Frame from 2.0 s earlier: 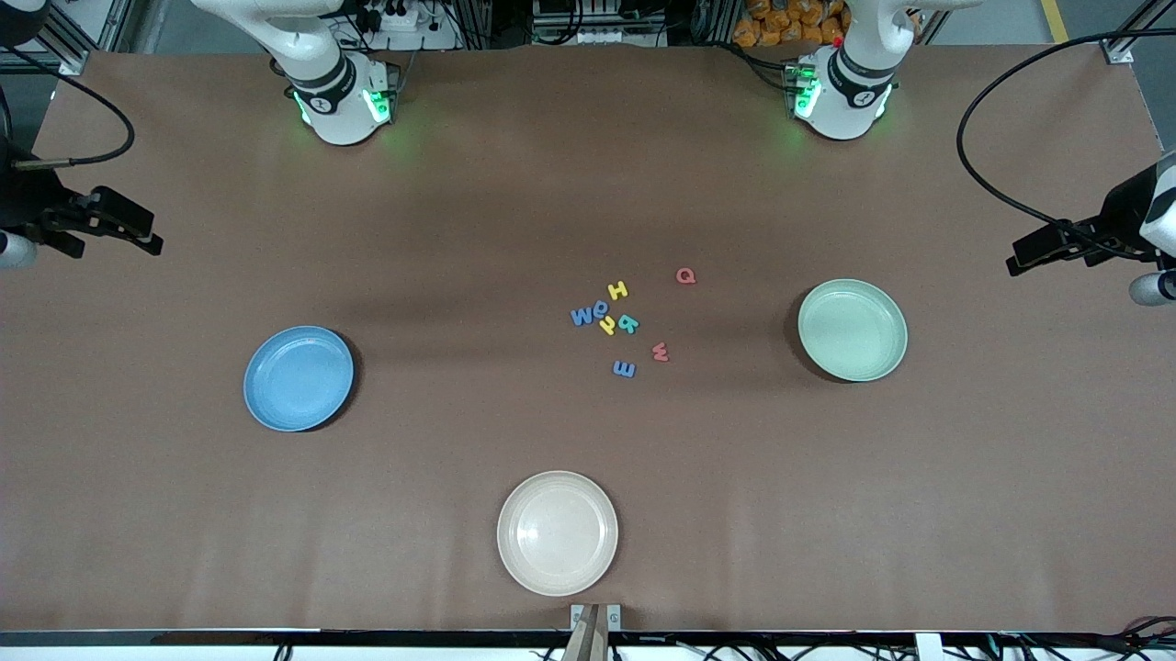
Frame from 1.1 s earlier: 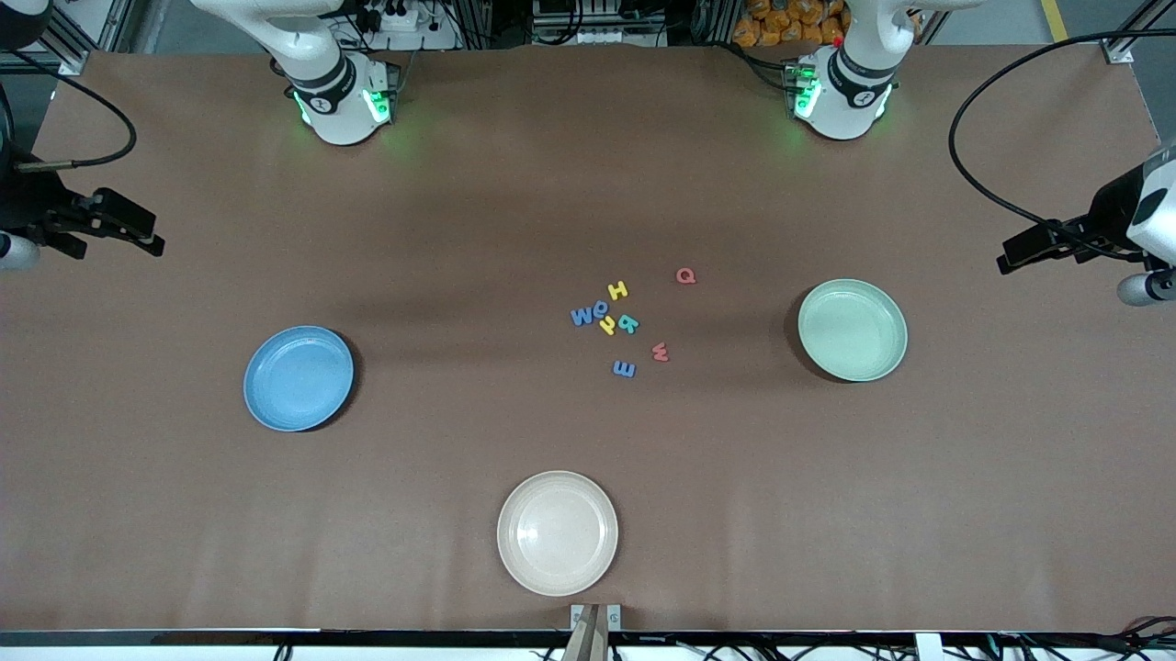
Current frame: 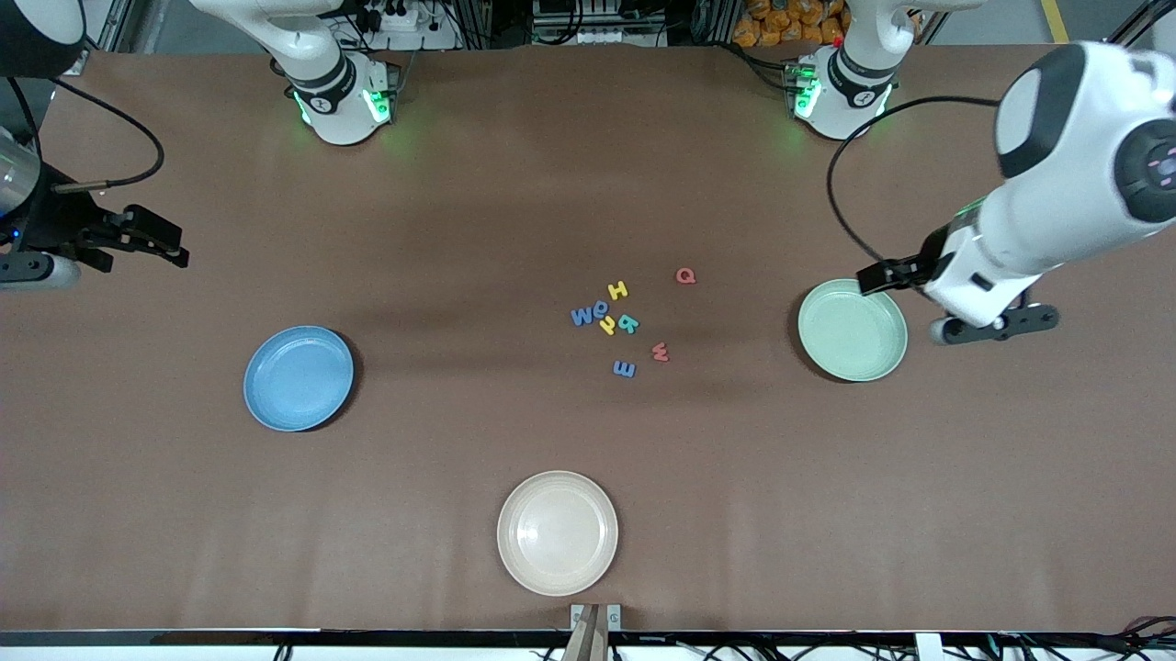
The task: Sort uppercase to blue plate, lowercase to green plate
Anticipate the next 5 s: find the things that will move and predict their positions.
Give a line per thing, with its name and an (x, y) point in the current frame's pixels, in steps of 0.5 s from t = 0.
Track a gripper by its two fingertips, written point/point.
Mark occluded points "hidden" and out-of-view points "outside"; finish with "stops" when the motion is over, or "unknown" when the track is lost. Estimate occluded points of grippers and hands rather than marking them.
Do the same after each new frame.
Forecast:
robot's left gripper: (866, 289)/(929, 279) (752, 312)/(809, 300) (660, 322)/(711, 311) (648, 344)/(698, 336) (637, 350)/(685, 344) (641, 350)/(680, 345) (643, 349)/(680, 345) (644, 351)/(677, 348) (646, 352)/(674, 349) (650, 353)/(668, 351) (655, 359)/(669, 357)
robot's right gripper: (114, 265)/(184, 261) (144, 278)/(213, 273) (186, 302)/(253, 296) (221, 333)/(285, 326) (247, 352)/(310, 343) (267, 361)/(326, 355) (279, 361)/(337, 356) (295, 358)/(350, 355) (338, 353)/(385, 347) (385, 340)/(432, 334) (409, 335)/(455, 323)

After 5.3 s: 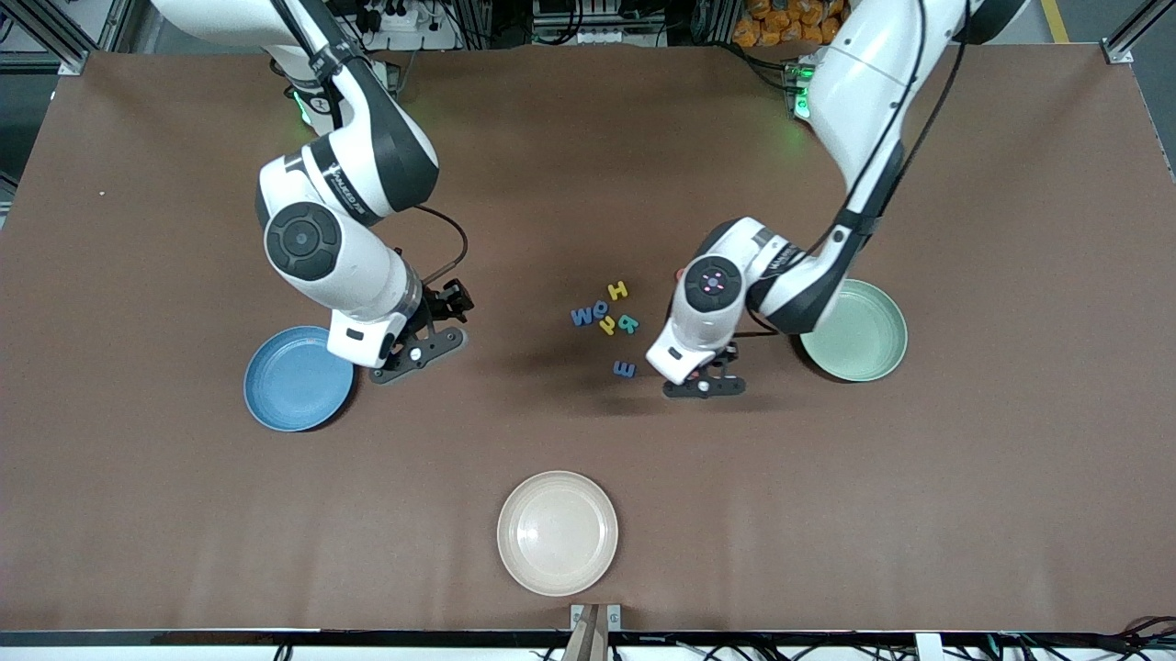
robot's left gripper: (681, 367)/(695, 366) (779, 368)/(795, 368) (831, 339)/(846, 339) (846, 337)/(868, 335) (855, 357)/(911, 351) (897, 377)/(961, 367) (920, 376)/(986, 362) (930, 362)/(996, 347) (904, 359)/(969, 346) (879, 365)/(944, 354) (865, 369)/(928, 359)
robot's right gripper: (416, 338)/(460, 318) (450, 354)/(484, 319) (510, 361)/(525, 321) (554, 356)/(556, 314) (572, 352)/(567, 312) (586, 344)/(580, 308) (589, 334)/(581, 300) (585, 330)/(576, 299) (584, 328)/(576, 301) stops

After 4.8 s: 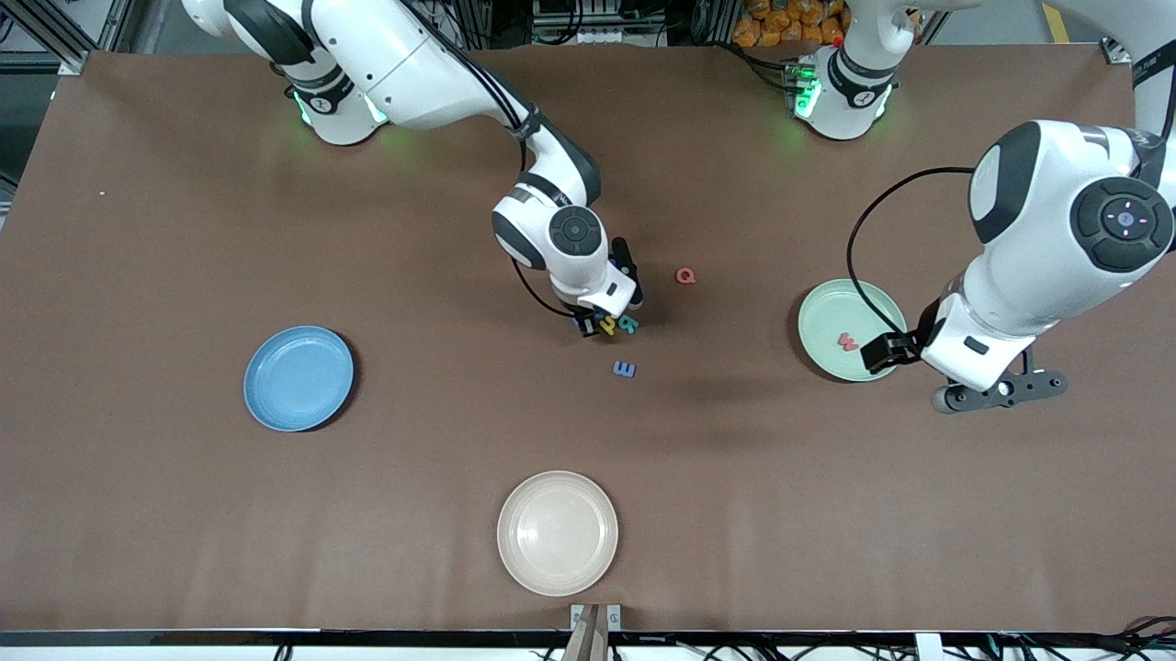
blue letter W: (581, 316) (581, 316) hidden hidden hidden hidden (290, 380) stops
robot's left gripper: (874, 368)/(937, 357) (852, 370)/(915, 360) (827, 372)/(889, 364) (731, 372)/(786, 374) (669, 358)/(721, 370) (629, 361)/(676, 378) (611, 358)/(656, 376) (605, 354)/(649, 372) (601, 356)/(641, 372) (603, 360)/(632, 372) (608, 364)/(627, 372)
robot's right gripper: (584, 327)/(577, 305) (583, 325)/(579, 310) (522, 346)/(520, 328) (347, 373)/(353, 353) (230, 360)/(242, 343) (261, 374)/(274, 359) (257, 388)/(286, 359) (198, 393)/(244, 352) (147, 364)/(205, 325) (118, 342)/(184, 307) (99, 336)/(170, 302)

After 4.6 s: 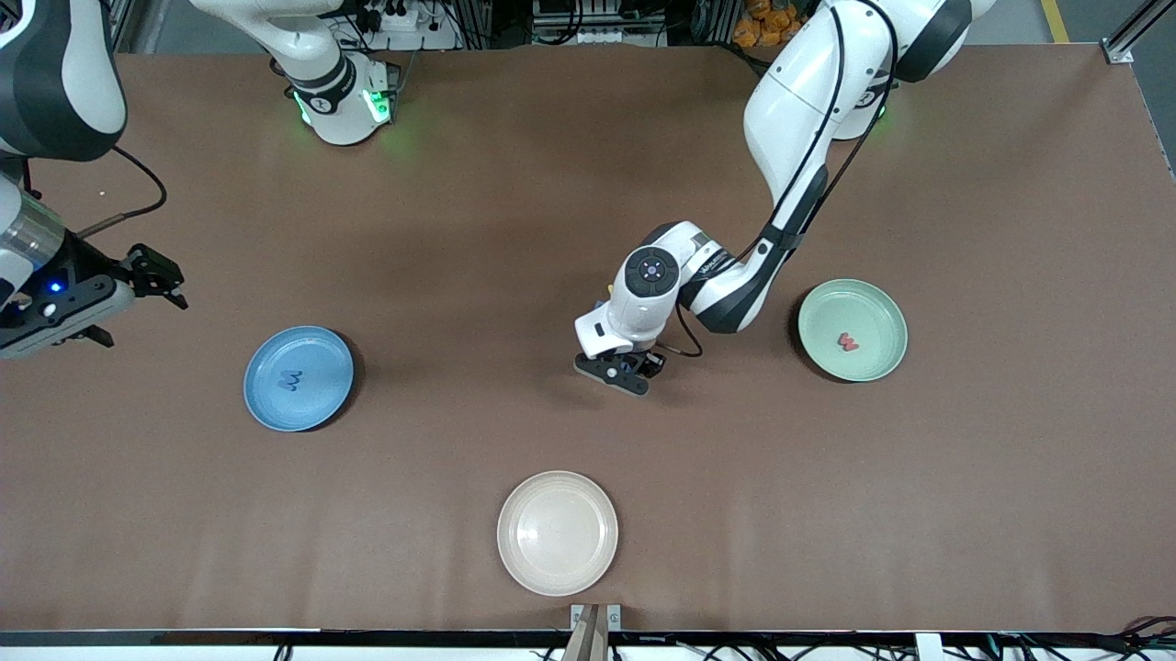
robot's left gripper: (605, 361)/(631, 372) (608, 364)/(627, 372) (614, 365)/(632, 373) (683, 377)/(705, 385) (787, 370)/(809, 377) (811, 336)/(832, 342) (823, 316)/(847, 322) (831, 324)/(882, 333) (835, 349)/(890, 359) (838, 359)/(895, 367) (880, 374)/(939, 377)
robot's right gripper: (113, 339)/(181, 305) (98, 334)/(169, 300) (92, 314)/(164, 290) (99, 292)/(169, 284) (119, 285)/(188, 280) (222, 296)/(288, 288) (305, 298)/(369, 290) (426, 273)/(485, 262) (521, 262)/(574, 253) (586, 260)/(633, 255) (605, 266)/(645, 261)

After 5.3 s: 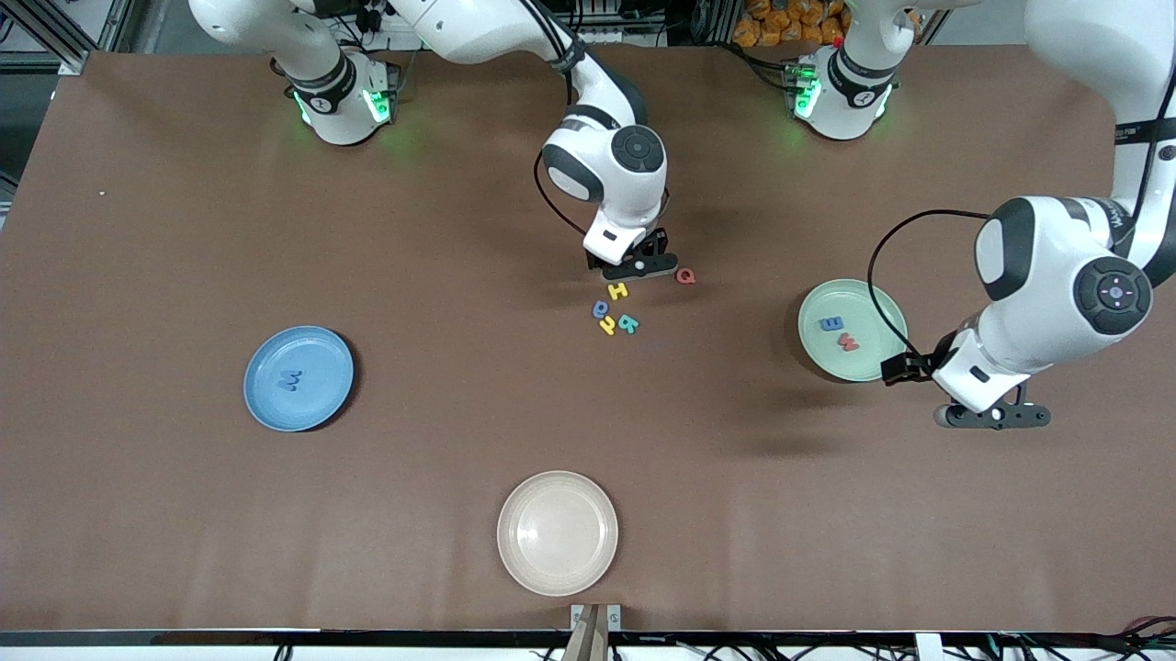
yellow letter H: (617, 290) (617, 290) hidden hidden hidden hidden hidden hidden hidden hidden (318, 382)
robot's left gripper: (890, 381)/(948, 380) (890, 383)/(946, 381) (878, 387)/(931, 377) (868, 387)/(920, 376) (860, 386)/(911, 375) (831, 385)/(879, 371) (786, 384)/(829, 364) (699, 362)/(739, 337) (646, 365)/(680, 337) (617, 360)/(646, 329) (612, 360)/(636, 325)
robot's right gripper: (603, 271)/(640, 265) (601, 281)/(637, 273) (597, 288)/(632, 280) (599, 293)/(629, 287) (609, 295)/(625, 292) (598, 311)/(614, 308) (514, 329)/(533, 327) (337, 346)/(357, 347) (289, 366)/(307, 366) (290, 376)/(311, 376) (254, 386)/(304, 386)

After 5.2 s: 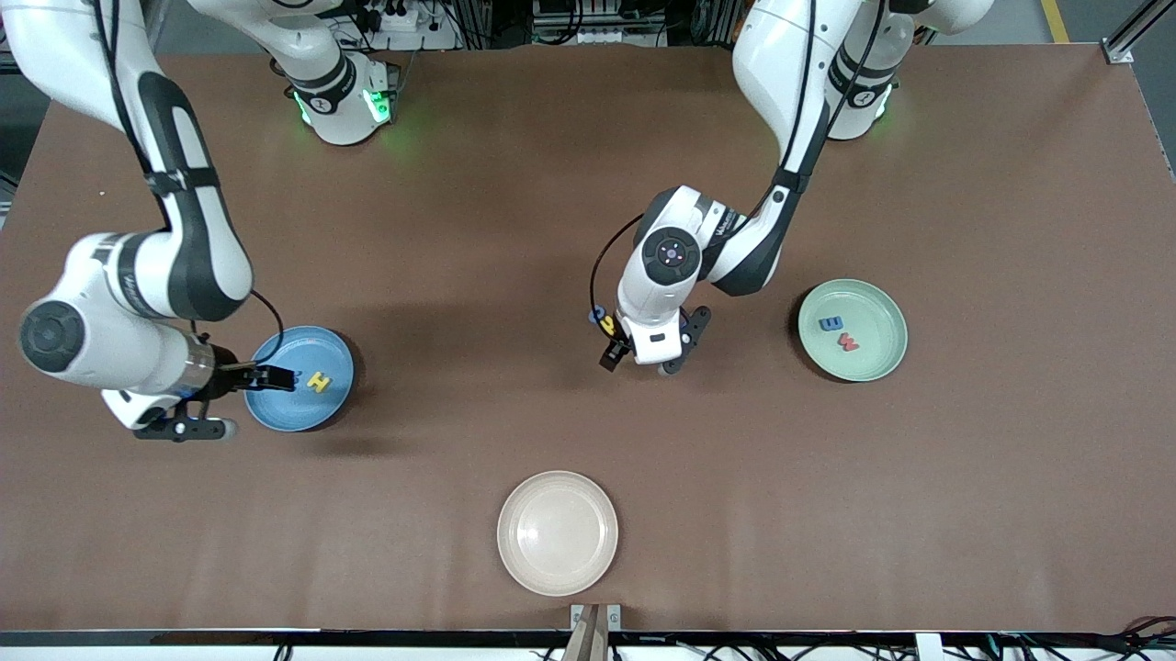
robot's left gripper: (611, 360)/(633, 325) (587, 341)/(611, 309) (589, 337)/(612, 307) (591, 337)/(615, 309) (592, 335)/(614, 309) (593, 334)/(612, 312) (594, 332)/(608, 316) (596, 332)/(608, 318) (599, 329)/(607, 320) (621, 327)/(631, 318) (697, 320)/(710, 313)
robot's right gripper: (235, 385)/(287, 385) (181, 372)/(238, 373) (126, 334)/(186, 334) (106, 308)/(174, 305) (122, 311)/(196, 303) (111, 287)/(187, 282) (112, 278)/(187, 277) (113, 276)/(187, 275) (114, 277)/(187, 276) (117, 276)/(190, 274) (131, 280)/(203, 276)

